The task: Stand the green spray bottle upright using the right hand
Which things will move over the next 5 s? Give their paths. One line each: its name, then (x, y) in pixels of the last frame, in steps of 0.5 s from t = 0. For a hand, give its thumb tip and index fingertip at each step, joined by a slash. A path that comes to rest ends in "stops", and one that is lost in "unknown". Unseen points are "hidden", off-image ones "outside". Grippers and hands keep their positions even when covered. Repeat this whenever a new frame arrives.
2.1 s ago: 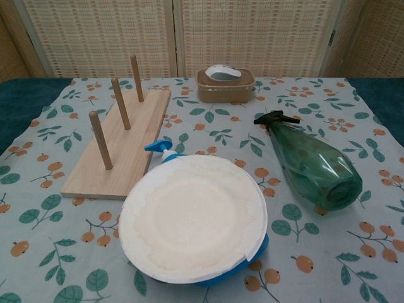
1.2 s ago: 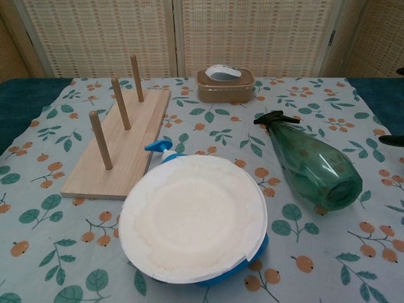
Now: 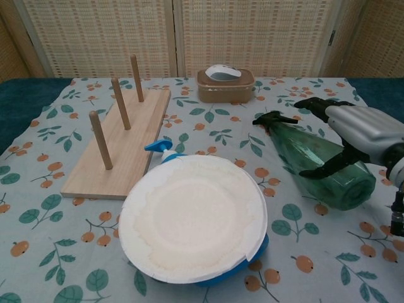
green spray bottle: (319, 163) (341, 159) (344, 147) (342, 139) (342, 138) (342, 138) (342, 138) (342, 138) (342, 138) (344, 140) (345, 141)
right robot hand: (301, 174)/(295, 105) (362, 187)/(335, 117) (396, 173)/(370, 108) (396, 157)/(370, 95) (371, 152)/(343, 88) (330, 142)/(312, 92) (301, 152)/(293, 117) (294, 157)/(290, 128) (291, 155)/(289, 129) (286, 152)/(289, 131) (283, 149)/(288, 129)

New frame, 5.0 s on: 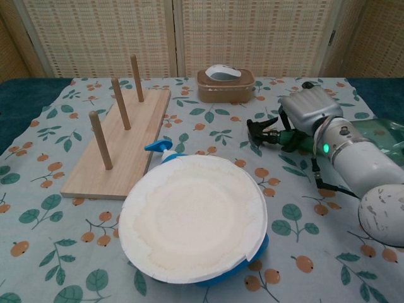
green spray bottle: (345, 141) (335, 134) (329, 126) (324, 115) (316, 104) (301, 92) (293, 96) (292, 104) (287, 103) stops
right robot hand: (283, 149)/(288, 129) (282, 131)/(289, 112) (282, 114)/(292, 95) (280, 95)/(294, 76) (280, 68)/(296, 50) (287, 44)/(303, 27) (303, 43)/(319, 23) (296, 56)/(311, 35) (292, 54)/(307, 33) (294, 62)/(308, 36) (303, 72)/(312, 37)

